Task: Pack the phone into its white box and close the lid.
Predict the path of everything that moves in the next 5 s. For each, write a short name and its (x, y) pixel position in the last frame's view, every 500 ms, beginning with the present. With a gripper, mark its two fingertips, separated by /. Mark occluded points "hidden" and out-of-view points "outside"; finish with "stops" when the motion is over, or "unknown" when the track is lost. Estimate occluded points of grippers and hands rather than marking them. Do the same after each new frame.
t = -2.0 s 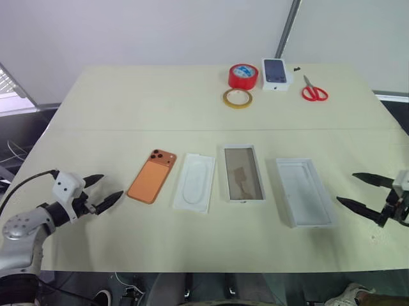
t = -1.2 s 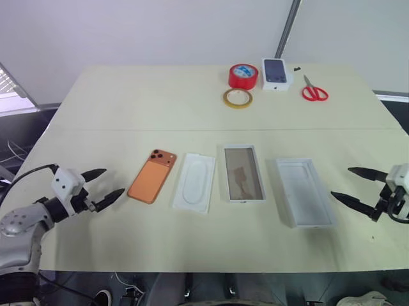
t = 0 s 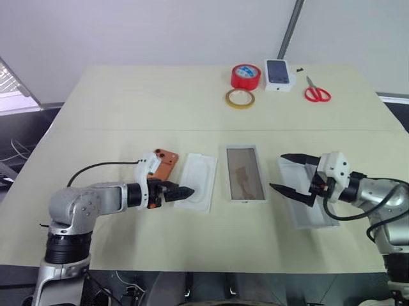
white insert tray: (196, 182) (202, 186) (202, 176) (197, 151) (207, 150) (218, 163) (219, 166) (219, 170) (218, 172) (215, 172) (213, 173)
white box base with brown interior: (243, 173) (243, 173) (243, 173) (236, 174) (223, 173) (222, 172) (221, 172) (220, 173) (219, 173) (215, 174) (213, 174)
left gripper: (195, 191)/(185, 189) (190, 189)/(187, 191) (191, 180)/(189, 182) (186, 159)/(185, 161) (196, 157)/(194, 160) (203, 167)/(200, 169) (186, 162)/(176, 161) (168, 157)/(152, 152) (153, 160)/(136, 153) (149, 171)/(137, 165) (150, 178)/(142, 176)
right gripper: (269, 184)/(280, 156) (263, 182)/(274, 154) (243, 215)/(245, 184) (228, 205)/(228, 199) (227, 201)/(229, 188) (249, 197)/(254, 174) (234, 191)/(237, 177) (219, 186)/(221, 181) (205, 181)/(205, 179) (181, 174)/(182, 172) (167, 171)/(167, 169)

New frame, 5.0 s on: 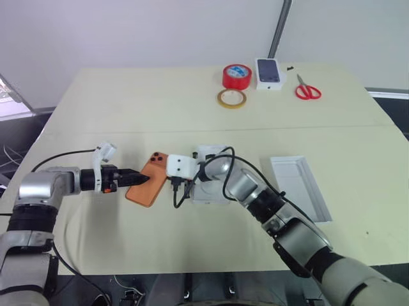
orange phone: (150, 179) (149, 179) (148, 182) (149, 180) (153, 177) (157, 174) (165, 167) (180, 152) (190, 151) (197, 156) (198, 160)
white insert tray: (213, 173) (211, 174) (208, 174) (208, 174) (210, 173) (211, 173) (210, 172) (202, 167) (198, 161) stops
white box base with brown interior: (213, 174) (211, 175) (208, 175) (208, 175) (210, 175) (211, 174) (210, 174) (202, 168) (198, 162) stops
left gripper: (150, 178)/(142, 176) (159, 180)/(153, 181) (152, 183)/(149, 184) (152, 180)/(148, 182) (156, 177)/(152, 179) (159, 174)/(156, 176) (167, 167)/(164, 169) (181, 152)/(178, 155) (192, 152)/(189, 154) (199, 154)/(194, 157) (193, 151)/(187, 154)
right gripper: (167, 171)/(167, 169) (167, 172)/(167, 169) (165, 173)/(165, 170) (168, 176)/(168, 172) (184, 190)/(184, 182) (199, 204)/(199, 191) (205, 205)/(205, 199) (196, 200)/(197, 190) (203, 195)/(205, 175) (218, 183)/(221, 163) (214, 179)/(217, 161)

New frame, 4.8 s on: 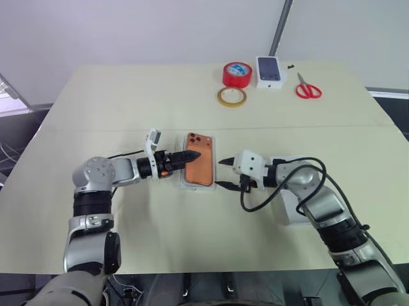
orange phone: (199, 159) (197, 162) (199, 162) (231, 174) (245, 180) (244, 181) (242, 182) stops
white insert tray: (197, 161) (197, 161) (199, 161) (231, 174) (245, 181) hidden hidden hidden hidden hidden hidden
white box base with brown interior: (197, 163) (197, 163) (199, 163) (231, 175) (246, 182) (244, 182) (242, 182) stops
white box lid with orange phone picture: (300, 189) (300, 189) (300, 189) (304, 192) (306, 193) (307, 193) (310, 194) (315, 195) (313, 193) (310, 192) (306, 191)
left gripper: (201, 154)/(194, 157) (181, 146)/(177, 149) (184, 160)/(183, 159) (213, 172)/(212, 171) (226, 178)/(225, 176) (222, 175)/(221, 174) (211, 166)/(209, 164) (196, 172)/(190, 155) (188, 184)/(181, 156) (189, 194)/(185, 163) (193, 196)/(188, 165)
right gripper: (215, 182)/(218, 162) (212, 176)/(215, 159) (216, 156)/(216, 154) (247, 170)/(247, 168) (261, 177)/(261, 175) (262, 182)/(262, 180) (269, 180)/(271, 176) (276, 187)/(290, 174) (272, 195)/(289, 183) (271, 197)/(282, 184) (279, 201)/(278, 183)

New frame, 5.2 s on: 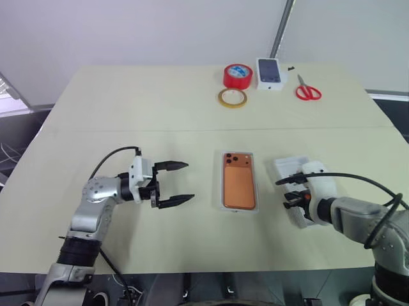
white box lid with orange phone picture: (304, 191) (277, 151) (230, 131) (215, 160) (212, 168) (220, 171) (231, 175) (229, 178) (238, 179) (243, 179) (246, 180)
left gripper: (195, 195)/(189, 164) (196, 187)/(188, 159) (201, 171)/(187, 148) (198, 164)/(186, 146) (196, 164)/(194, 163) (211, 167)/(210, 166) (229, 173)/(228, 171) (211, 167)/(210, 166) (218, 174)/(217, 173) (223, 172)/(222, 171) (226, 170)/(225, 169)
right gripper: (283, 203)/(275, 184) (261, 154)/(264, 155) (221, 133)/(224, 136) (208, 157)/(211, 160) (206, 160)/(209, 163) (227, 158)/(230, 162) (255, 157)/(259, 163) (267, 157)/(268, 159) (258, 162)/(258, 164) (261, 166)/(262, 168) (264, 166)/(265, 168)

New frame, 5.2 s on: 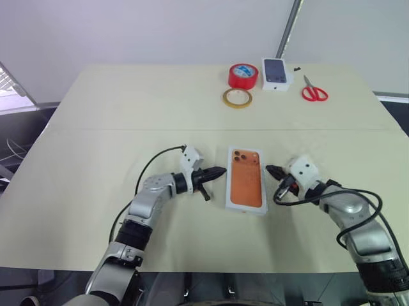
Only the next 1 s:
left gripper: (227, 170)/(226, 168) (238, 167)/(237, 166) (227, 171)/(218, 159)
right gripper: (265, 166)/(266, 168) (255, 169)/(257, 169) (252, 183)/(262, 169)

